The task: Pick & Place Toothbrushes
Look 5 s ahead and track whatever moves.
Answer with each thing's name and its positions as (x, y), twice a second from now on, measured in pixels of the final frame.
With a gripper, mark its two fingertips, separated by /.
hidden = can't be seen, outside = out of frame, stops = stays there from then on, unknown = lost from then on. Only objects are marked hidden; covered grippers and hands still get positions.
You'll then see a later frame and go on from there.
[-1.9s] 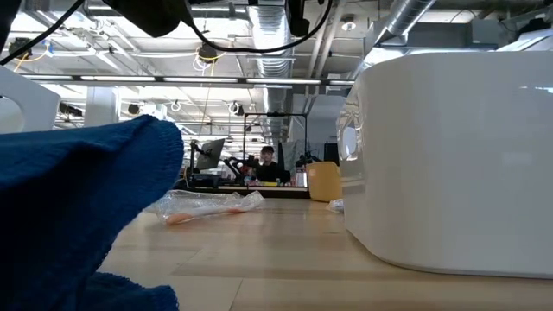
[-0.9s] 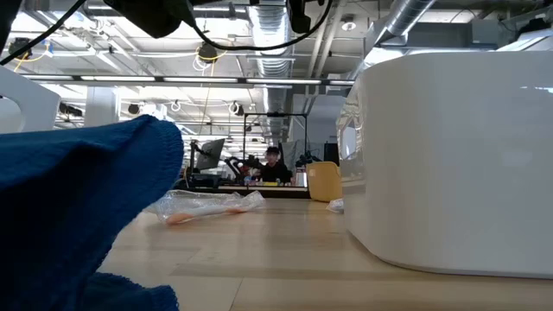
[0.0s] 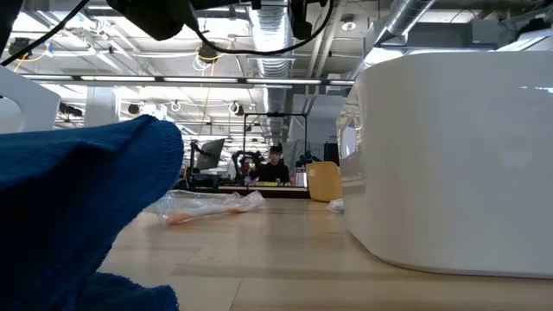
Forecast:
robot's left gripper: outside outside outside outside outside outside outside outside outside (209, 138)/(228, 122) (209, 192)/(232, 184)

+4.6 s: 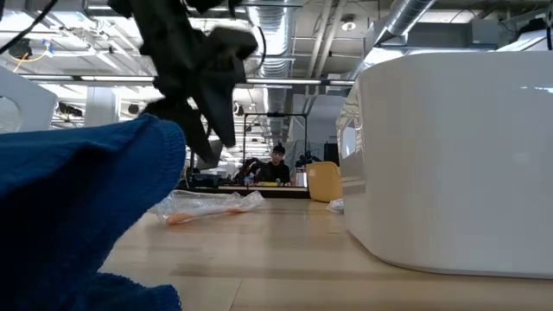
toothbrush in clear wrapper: (194, 202) (194, 202) hidden hidden hidden hidden (5, 17) hidden hidden hidden hidden
robot's left gripper: (212, 156)/(231, 143) (205, 202)/(230, 196) (197, 218)/(211, 218) (204, 163)/(205, 163) outside outside outside outside outside outside outside

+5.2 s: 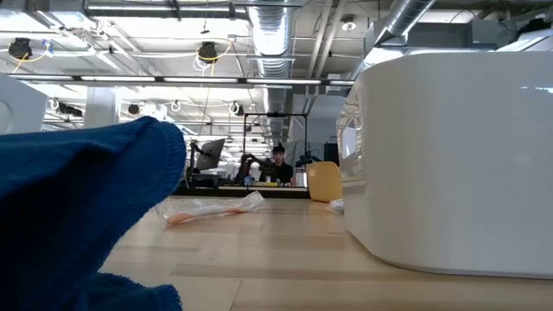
wrapped blue toothbrush: (363, 206) (363, 206) (363, 206) (362, 205) (357, 205) (353, 204) (322, 133) (273, 16) (141, 15) (22, 35) hidden
robot's left gripper: outside (282, 25)/(291, 3) (355, 106)/(368, 94) (383, 146)/(393, 144) (377, 198)/(392, 197) (358, 216)/(364, 217) (352, 146)/(354, 146) (271, 20)/(272, 18) outside outside outside

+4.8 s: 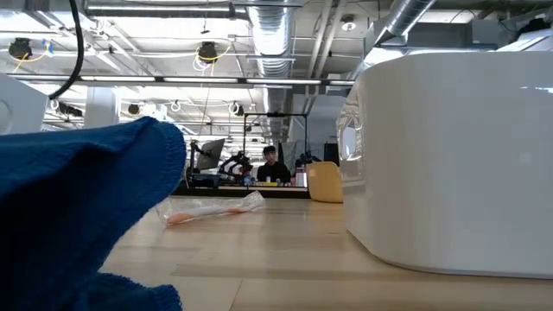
white plastic bin: (8, 140) (15, 138) (23, 135) stops
robot's left gripper: outside outside outside outside outside outside (46, 35)/outside (191, 76)/(193, 55) (254, 81)/(254, 81) (271, 106)/(271, 106) (265, 92)/(265, 91)
robot's right gripper: outside outside outside outside outside outside outside outside outside (364, 14)/(351, 24) (325, 74)/(312, 77)

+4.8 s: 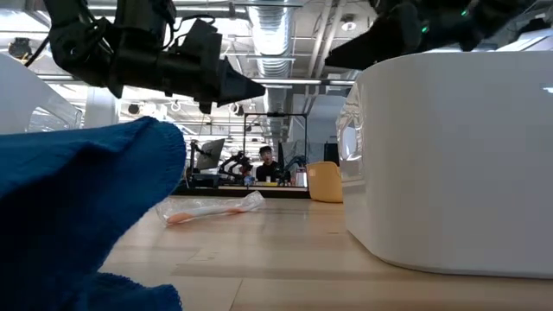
wrapped orange toothbrush: (210, 209) (210, 209) (210, 209) (210, 209) (210, 209) (210, 209) (210, 209) (210, 209) (210, 209) (206, 211) (226, 213)
robot's left gripper: (265, 90)/(265, 90) (260, 108)/(260, 108) (257, 43)/(257, 43) outside outside outside stops
robot's right gripper: (332, 57)/(326, 64) (307, 88)/(295, 92) (272, 61)/(266, 86) (224, 113)/(245, 156) (169, 113)/(195, 155) (208, 151)/(209, 152) (201, 152)/(201, 152) (198, 182)/(198, 182) (198, 183)/(198, 183) (198, 196)/(198, 196) (217, 226)/(217, 226)

